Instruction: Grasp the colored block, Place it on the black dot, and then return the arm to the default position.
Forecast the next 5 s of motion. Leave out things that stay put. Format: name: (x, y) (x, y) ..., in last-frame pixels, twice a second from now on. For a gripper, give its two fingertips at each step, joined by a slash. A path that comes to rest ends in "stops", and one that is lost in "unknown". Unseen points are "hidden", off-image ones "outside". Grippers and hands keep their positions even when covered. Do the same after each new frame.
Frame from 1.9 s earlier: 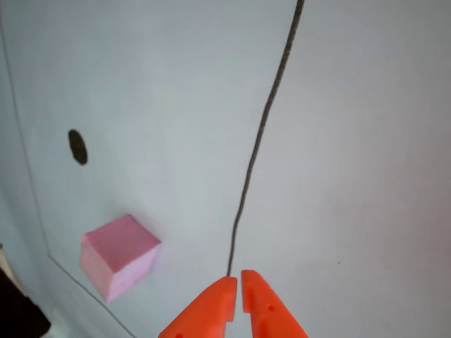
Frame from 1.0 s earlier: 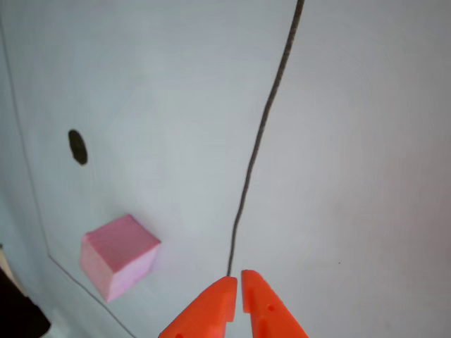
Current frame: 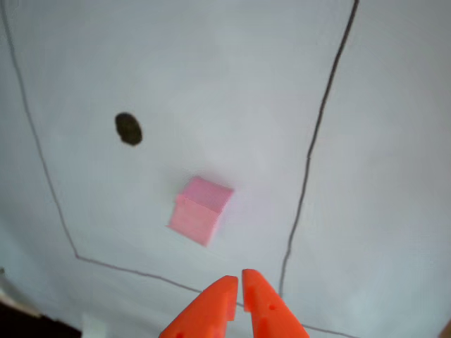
pink cube: (200, 210) (218, 212) (237, 214) (242, 212) (243, 209) (240, 207) (227, 223) (225, 227) (186, 236) (161, 245) (161, 269)
orange gripper: (233, 277)/(248, 270) (233, 277)/(248, 271) (233, 277)/(248, 271) (233, 278)/(248, 271) (233, 278)/(248, 272) (233, 278)/(248, 272) (211, 279)/(248, 272) (97, 282)/(248, 272) (32, 288)/(248, 272) (22, 292)/(247, 272) (32, 289)/(248, 272)

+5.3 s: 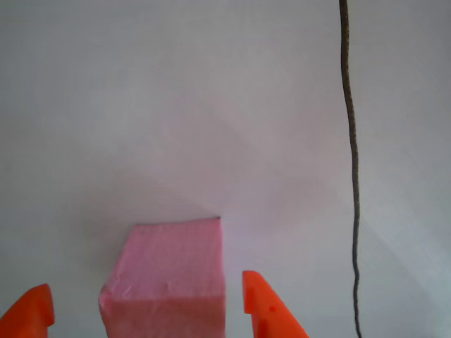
pink cube: (168, 290) (159, 282) (180, 278) (201, 275) (213, 274) (213, 275) (213, 275) (213, 276) (213, 277) (206, 279) (197, 281)
orange gripper: (44, 285)/(248, 272) (91, 277)/(248, 271) (116, 277)/(248, 271) (141, 276)/(248, 271) (157, 276)/(248, 271) (157, 276)/(248, 271) (158, 276)/(248, 272) (158, 276)/(248, 272) (158, 276)/(248, 272) (144, 275)/(248, 272) (127, 275)/(249, 272)

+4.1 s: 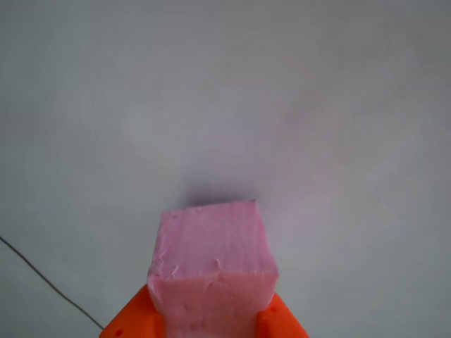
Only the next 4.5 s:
pink cube: (213, 277) (204, 279) (195, 281) (186, 284) (192, 196) (197, 124) (190, 121) (152, 138) (132, 151) (116, 157)
orange gripper: (158, 276)/(248, 272) (140, 275)/(249, 272) (123, 275)/(249, 272) (106, 274)/(249, 272) (69, 282)/(248, 272) (77, 287)/(247, 272) (230, 278)/(245, 272) stops

